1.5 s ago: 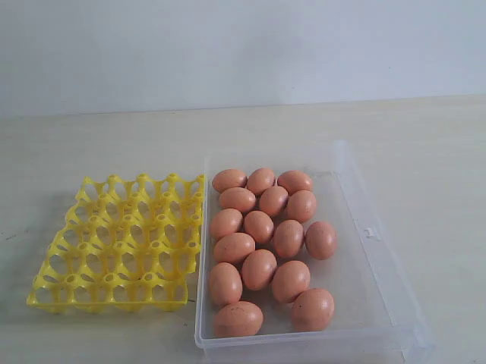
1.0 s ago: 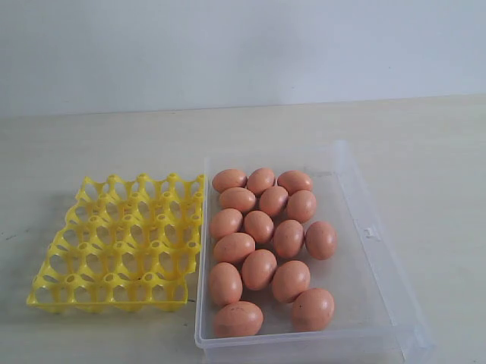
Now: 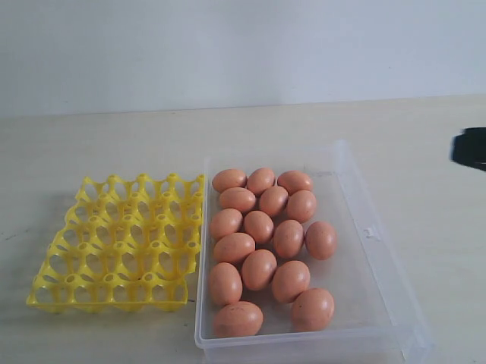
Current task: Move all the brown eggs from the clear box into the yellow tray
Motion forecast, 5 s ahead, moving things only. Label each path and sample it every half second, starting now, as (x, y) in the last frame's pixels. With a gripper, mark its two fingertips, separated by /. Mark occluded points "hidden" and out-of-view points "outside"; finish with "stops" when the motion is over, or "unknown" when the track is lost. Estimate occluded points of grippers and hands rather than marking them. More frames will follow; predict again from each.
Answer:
brown egg: (321, 240) (321, 240) (321, 240) (322, 239) (324, 235) (326, 226) (239, 176) (118, 121) (106, 149) (94, 177) (90, 187)
robot's right gripper: (457, 149)/(458, 149) (301, 218)/(324, 212) (305, 231)/(347, 219) (298, 226)/(339, 214) (306, 239)/(345, 226) (304, 243)/(335, 230) (241, 97)/(275, 84) (85, 142)/(116, 127) (54, 165)/(83, 153) (64, 174)/(92, 163) (97, 99)/(106, 97)

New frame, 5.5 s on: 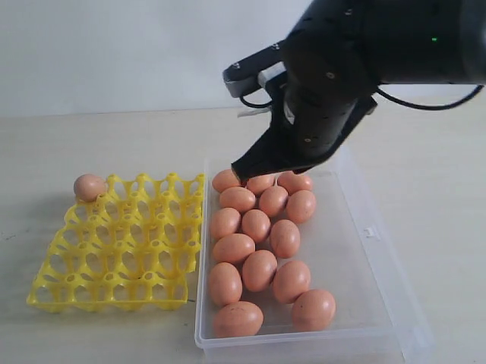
brown egg: (301, 206) (301, 206) (301, 206) (303, 206) hidden hidden hidden (116, 163) hidden hidden hidden
robot's right gripper: (294, 165)/(295, 165) (297, 185)/(327, 183) (285, 197)/(322, 197) (286, 198)/(322, 200) (288, 199)/(322, 200) (202, 137)/(234, 119) (101, 159)/(130, 135) (100, 181)/(127, 160) (106, 178)/(138, 154) (198, 122)/(224, 100) (278, 216)/(312, 205)

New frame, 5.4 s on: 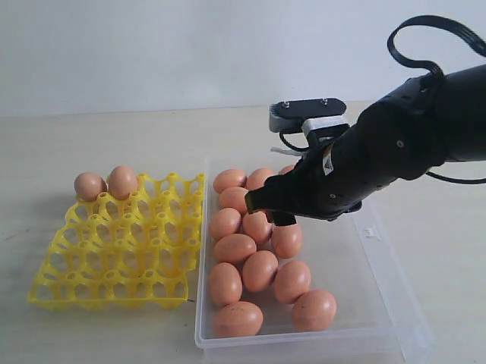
brown egg: (286, 238) (289, 238) (293, 229) (218, 99) (156, 128) (143, 162) (146, 173) (151, 182) stops
robot's right gripper: (267, 214)/(311, 206) (269, 231)/(310, 225) (274, 240)/(306, 235) (205, 100)/(240, 85) (138, 153)/(167, 136) (130, 176)/(157, 161) (132, 191)/(166, 173) (203, 149)/(240, 128) (275, 260)/(320, 245) (268, 266)/(312, 252) (271, 280)/(313, 267)

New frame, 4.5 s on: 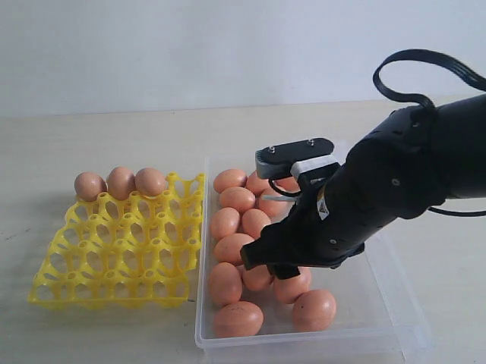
brown egg: (292, 281) (295, 277) (280, 229) (225, 155) (179, 153) (176, 166) hidden (185, 180) stops
brown egg: (314, 310) (310, 308) (307, 304) (298, 293) (289, 281) (288, 281) (288, 281) (288, 281) (288, 281) (288, 280) (289, 276)
robot's right gripper: (268, 266)/(312, 252) (271, 280)/(313, 267) (269, 275)/(306, 262) (189, 136)/(223, 113) (160, 170)/(186, 147) (162, 180)/(186, 156) (164, 181)/(190, 155) (253, 175)/(289, 149) (263, 257)/(310, 245) (262, 270)/(309, 259) (268, 284)/(308, 273)

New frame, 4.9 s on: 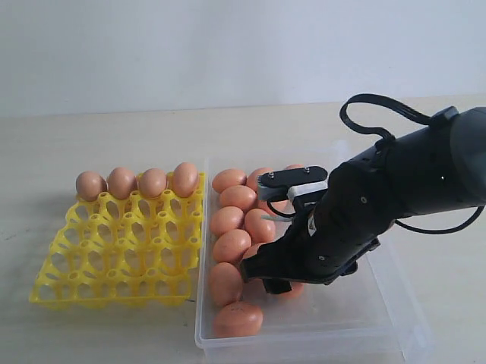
brown egg: (288, 278) (293, 266) (171, 208) (72, 165) (70, 181) (73, 185) (75, 190) (79, 206) stops
robot's right gripper: (265, 283)/(310, 271) (272, 273)/(307, 260) (141, 154)/(171, 123) (50, 183)/(80, 153) (57, 201)/(85, 174) (59, 209)/(88, 183) (59, 210)/(91, 181) (108, 165)/(139, 133) (240, 240)/(286, 233) (246, 240)/(290, 244) (242, 253)/(285, 257)

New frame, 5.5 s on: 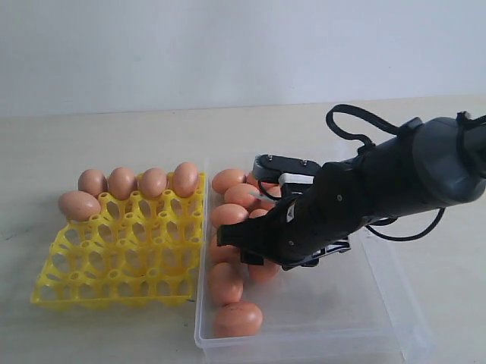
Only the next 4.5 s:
brown egg: (264, 263) (201, 189) (133, 143) hidden hidden hidden (115, 204) stops
robot's right gripper: (242, 256)/(277, 258) (228, 190)/(264, 183) (103, 160)/(134, 133) (88, 182)/(118, 161) (94, 188)/(124, 169) (92, 198)/(129, 174) (239, 199)/(266, 179) (248, 230)/(282, 209) (245, 225)/(274, 204) (252, 218)/(278, 199)

